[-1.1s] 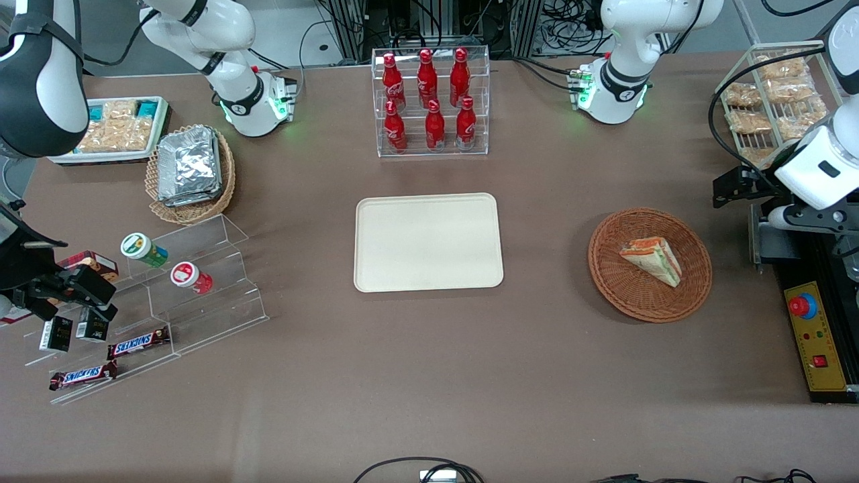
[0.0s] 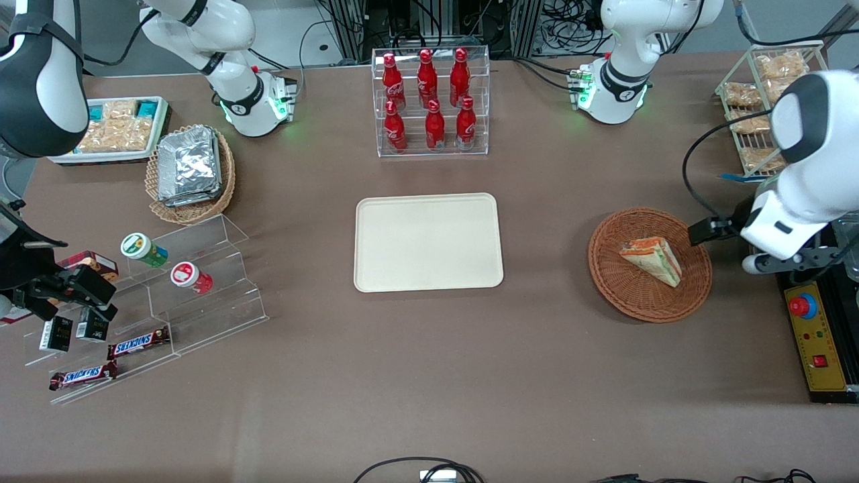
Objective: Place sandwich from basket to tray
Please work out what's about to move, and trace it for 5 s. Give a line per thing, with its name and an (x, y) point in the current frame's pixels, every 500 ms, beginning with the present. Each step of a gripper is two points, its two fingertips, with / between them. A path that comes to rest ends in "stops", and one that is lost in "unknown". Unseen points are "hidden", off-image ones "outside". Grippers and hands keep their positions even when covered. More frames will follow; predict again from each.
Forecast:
wrapped triangular sandwich: (654, 259) (654, 259) (654, 259) (654, 259) (654, 259) (655, 259) (662, 261) (640, 263) (581, 268) (521, 250) (479, 237)
gripper: (693, 242)/(740, 236) (666, 253)/(703, 239) (657, 256)/(687, 236) (648, 262)/(673, 239) (641, 264)/(664, 241) (645, 260)/(655, 249) (660, 256)/(666, 251) (632, 255)/(640, 250) (567, 253)/(576, 250) (506, 233)/(514, 232) (473, 222)/(479, 222)

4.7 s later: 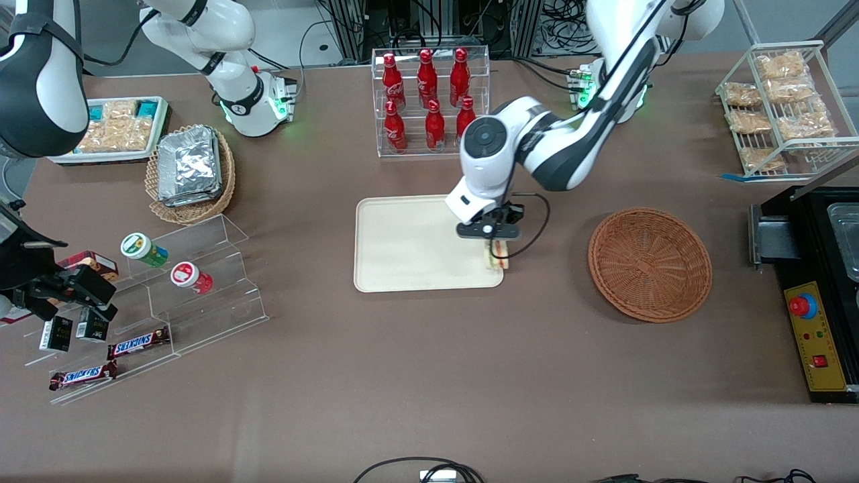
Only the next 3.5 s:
wrapped triangular sandwich: (498, 243) (469, 233) (463, 231) stops
gripper: (490, 227)/(497, 227) (464, 220)/(470, 220) (456, 220)/(465, 221) (442, 221)/(474, 224) (464, 258)/(503, 253) (543, 293)/(583, 276) (619, 289)/(664, 272) (667, 267)/(718, 254)

